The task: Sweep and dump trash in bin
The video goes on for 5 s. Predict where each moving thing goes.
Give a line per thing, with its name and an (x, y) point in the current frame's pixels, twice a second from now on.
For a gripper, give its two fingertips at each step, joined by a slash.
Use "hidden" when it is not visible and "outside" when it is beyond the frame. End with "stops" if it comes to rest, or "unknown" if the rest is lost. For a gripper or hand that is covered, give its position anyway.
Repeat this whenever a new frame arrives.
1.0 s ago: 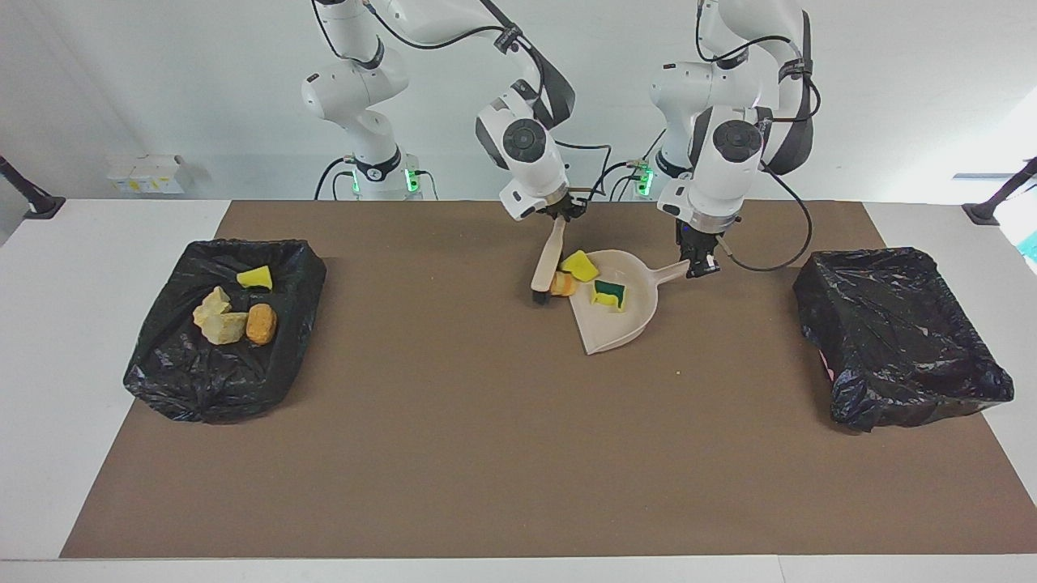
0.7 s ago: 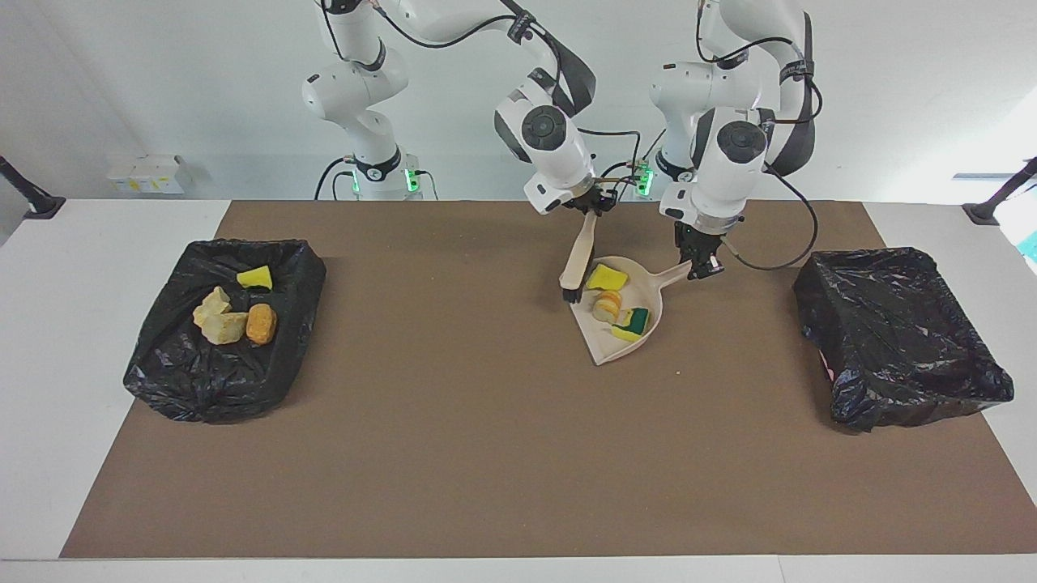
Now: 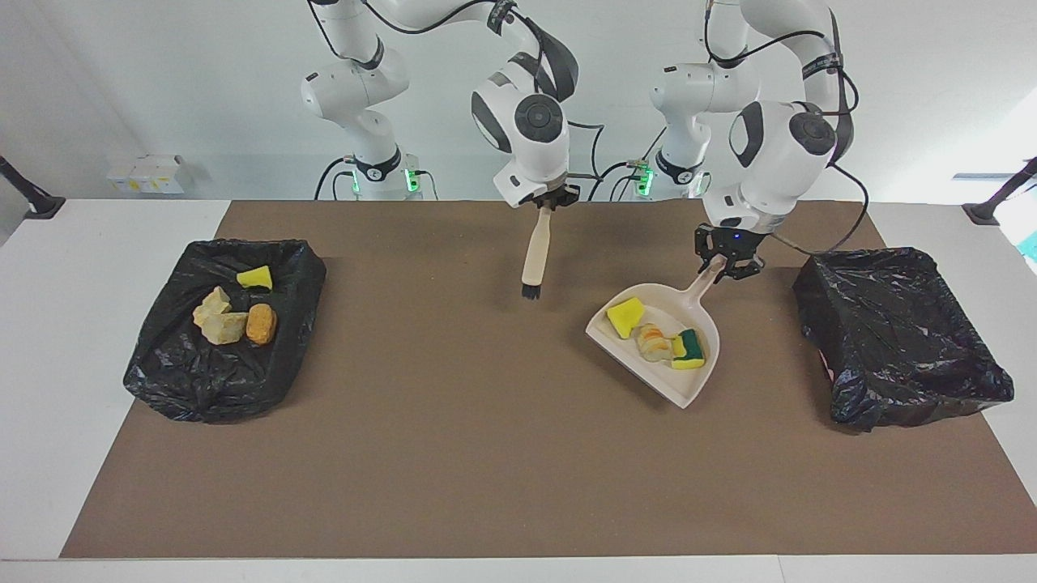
beige hand brush: (536, 249) (552, 234) stops
beige dustpan: (658, 337) (770, 338) (881, 331) (964, 329) (978, 326) (980, 298) (970, 284) (914, 289) (818, 311) (692, 330) (582, 365)
yellow sponge piece: (625, 316) (725, 321) (831, 310) (915, 307) (919, 310) (902, 308) (893, 315) stops
small croissant: (653, 342) (762, 346) (870, 338) (950, 334) (926, 344) (872, 338) (857, 337) (857, 337) hidden (857, 337) (857, 337)
green and yellow sponge: (687, 348) (802, 348) (918, 341) (1006, 338) (990, 341) (946, 326) (892, 334) stops
robot's left gripper: (704, 273)/(717, 282) (799, 261)/(816, 268) (915, 252)/(935, 259) outside outside outside outside (1008, 199)/(1030, 209) (854, 217)/(876, 223) (682, 245)/(701, 247) (567, 280)/(583, 281)
robot's right gripper: (541, 206)/(553, 207) (544, 196)/(555, 196) (541, 209)/(552, 209) (527, 203)/(564, 203) (496, 200)/(539, 197) (450, 213)/(498, 205) (357, 226)/(412, 217) (277, 230)/(337, 223) (225, 224)/(285, 226) (216, 218)/(277, 220) (224, 194)/(285, 196)

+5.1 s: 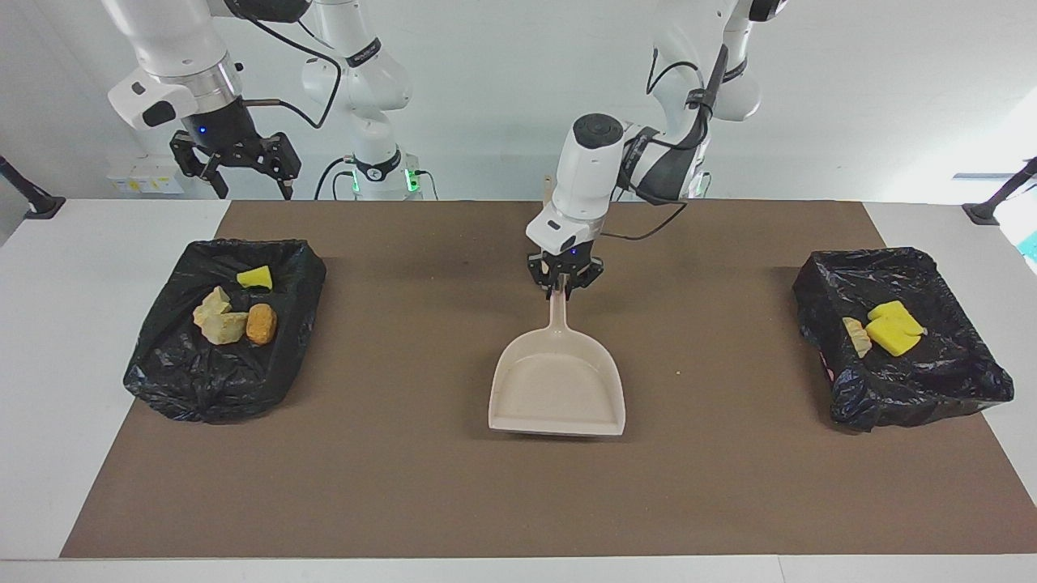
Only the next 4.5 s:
robot's left gripper: (550, 296)/(565, 297) (545, 318)/(560, 318) (541, 320)/(558, 320) (557, 320)/(602, 318) (667, 286)/(717, 286) (744, 264)/(797, 266) (776, 213)/(831, 214) (782, 181)/(838, 181) stops

